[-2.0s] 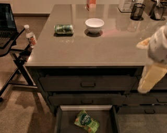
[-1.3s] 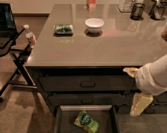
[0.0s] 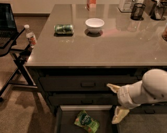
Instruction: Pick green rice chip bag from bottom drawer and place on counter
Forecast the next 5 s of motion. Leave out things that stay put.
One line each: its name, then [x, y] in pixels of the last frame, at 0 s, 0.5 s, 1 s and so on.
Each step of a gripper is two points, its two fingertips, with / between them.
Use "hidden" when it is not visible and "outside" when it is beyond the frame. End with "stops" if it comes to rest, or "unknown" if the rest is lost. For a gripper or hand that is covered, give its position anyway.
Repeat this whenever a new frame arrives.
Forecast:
white robot gripper: [107, 85]/[113, 123] [102, 92]/[106, 128] [98, 97]/[101, 130] [100, 98]/[101, 128] [99, 99]/[99, 128] [97, 102]/[97, 130] [97, 105]/[96, 132] [96, 109]/[95, 132] [95, 110]/[95, 132] [95, 111]/[94, 132] [95, 111]/[92, 132]

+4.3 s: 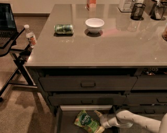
green rice chip bag: [87, 122] [87, 122] [87, 122] [87, 122] [87, 122] [86, 123] [84, 126] [84, 126] [84, 126] [85, 125] [86, 122]
white robot gripper: [94, 111]/[95, 132] [95, 111]/[93, 132] [94, 113]/[91, 132] [92, 115]/[89, 132] [91, 116]/[88, 132] [89, 118]/[86, 132] [87, 121]/[85, 129] [86, 122]/[85, 128] [86, 122]/[85, 127] [87, 121]/[86, 125] [89, 117]/[88, 122]

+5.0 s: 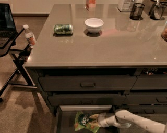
green rice chip bag: [86, 122] [91, 118] [96, 113] [97, 113] [99, 113] [106, 99] [114, 85] [116, 79] [115, 73] [110, 53] [100, 44]
white robot gripper: [89, 117]/[88, 122] [94, 113]/[94, 118] [100, 108]/[99, 114] [101, 108]/[100, 114] [103, 109]/[103, 116] [112, 95]/[112, 104] [121, 82]/[121, 91] [122, 75]/[122, 83] [121, 68]/[120, 77] [118, 46]/[116, 55] [106, 36]/[105, 45]

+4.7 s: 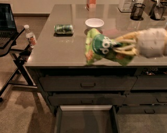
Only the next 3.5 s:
green rice chip bag: [108, 48] [96, 42] [93, 40] [96, 39] [98, 38] [99, 37] [100, 37] [101, 41]
white robot gripper: [114, 40]/[114, 49] [102, 34]/[101, 42] [97, 32]/[95, 39] [101, 32]/[98, 38] [103, 31]/[100, 37] [104, 31]/[101, 37] [105, 30]/[102, 36] [111, 24]/[97, 43]

